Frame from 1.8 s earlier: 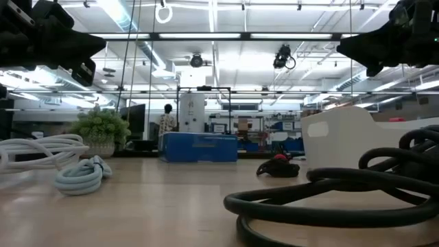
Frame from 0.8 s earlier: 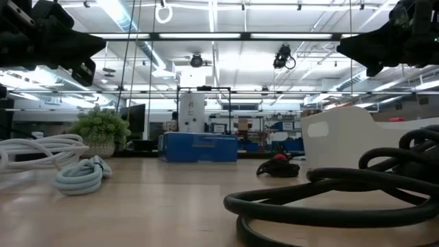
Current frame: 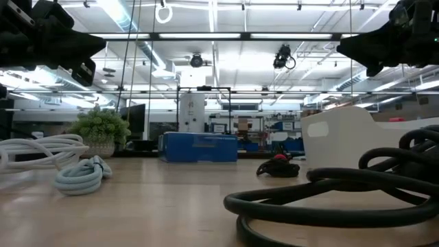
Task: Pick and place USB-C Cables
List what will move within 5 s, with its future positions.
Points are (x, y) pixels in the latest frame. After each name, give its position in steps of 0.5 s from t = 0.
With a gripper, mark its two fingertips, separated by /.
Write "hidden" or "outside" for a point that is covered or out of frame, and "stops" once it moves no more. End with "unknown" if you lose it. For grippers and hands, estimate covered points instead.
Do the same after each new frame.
robot's right gripper: (339, 44)/(336, 49) (339, 44)/(336, 49) (340, 35)/(337, 41) outside outside outside (266, 55)/(261, 59) (289, 111)/(265, 107) (290, 144)/(264, 138) (296, 143)/(273, 138) (302, 145)/(275, 139)

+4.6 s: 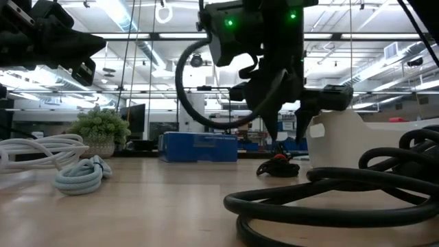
thin black cable with red tie: (278, 167) (278, 167) (277, 167) (282, 166) (271, 152) (242, 82) (265, 20) hidden hidden hidden hidden
robot's right gripper: (298, 142)/(275, 137) (300, 149)/(272, 141) (287, 154)/(263, 148) (293, 157)/(273, 155) (284, 163)/(277, 161) (240, 88)/(234, 87) (258, 7)/(254, 9) outside outside outside outside

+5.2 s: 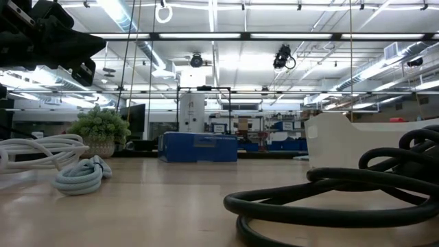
thin black cable with red tie: hidden hidden hidden (380, 12) (379, 44) (381, 83) (381, 100) hidden hidden hidden hidden
robot's right gripper: outside outside outside outside/(355, 5) (382, 48)/(380, 52) (381, 88)/(378, 90) (381, 109)/(379, 110) (381, 136)/(379, 136) (383, 160)/(381, 160) (385, 168)/(383, 168) (376, 149)/(372, 148)

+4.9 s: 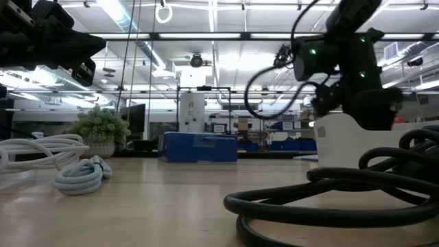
thick black coiled cable: (357, 188) (357, 188) (357, 188) (357, 188) (358, 187) (358, 187) (358, 187) (355, 187) (350, 186) (336, 146) (355, 32)
robot's right gripper: (377, 157)/(373, 156) (368, 92)/(363, 97) outside/(292, 9) outside outside/(274, 5) (347, 75)/(302, 90) outside/(350, 125) outside/(360, 143) outside/(382, 178) outside/(424, 178) (350, 27)/(344, 31)

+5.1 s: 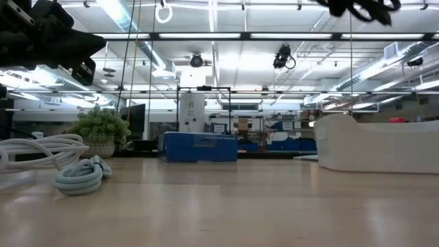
thick black coiled cable: (360, 5) (369, 1) hidden hidden hidden hidden hidden (389, 21) (391, 59) (388, 87) (385, 99)
robot's right gripper: (344, 9)/(338, 14) outside/(357, 2) outside outside outside outside outside (411, 33)/(408, 36) (431, 76)/(428, 78) (417, 100)/(415, 102) (414, 119)/(412, 120)

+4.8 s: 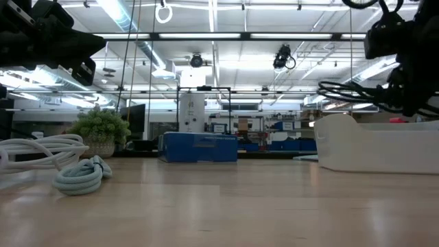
white plastic bin: (385, 145) (391, 145) (396, 145) stops
robot's left gripper: (103, 42)/(102, 40) (103, 42)/(102, 40) (103, 42)/(102, 40) (103, 42)/(102, 40) (103, 42)/(102, 40) (103, 42)/(102, 40) (103, 42)/(102, 40) (100, 12)/(98, 9) (105, 5)/(104, 3) outside outside
robot's right gripper: (408, 113)/(407, 114) (424, 135)/(422, 135) (437, 161)/(436, 162) (432, 156)/(430, 158) (435, 125)/(432, 130) (350, 64)/(349, 69) (293, 3)/(292, 8) outside outside outside outside

